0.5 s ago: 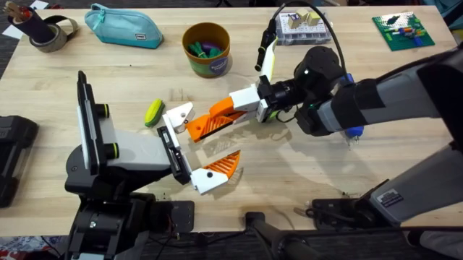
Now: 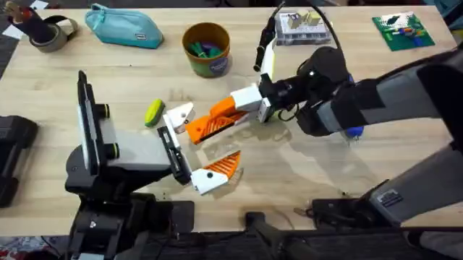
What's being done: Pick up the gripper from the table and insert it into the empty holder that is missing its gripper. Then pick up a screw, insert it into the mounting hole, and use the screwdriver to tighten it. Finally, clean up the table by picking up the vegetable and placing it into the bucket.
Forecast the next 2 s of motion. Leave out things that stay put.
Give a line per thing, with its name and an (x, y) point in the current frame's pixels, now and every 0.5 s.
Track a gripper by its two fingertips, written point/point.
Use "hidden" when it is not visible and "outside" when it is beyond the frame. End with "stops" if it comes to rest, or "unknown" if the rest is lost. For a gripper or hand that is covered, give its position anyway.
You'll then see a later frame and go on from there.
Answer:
orange ribbed gripper finger: (210, 126) (210, 123) (210, 121) (203, 118) (199, 115)
right gripper: (210, 116)/(214, 126) (208, 113)/(212, 123) (208, 110)/(212, 121) (199, 107)/(203, 119) (194, 105)/(199, 117)

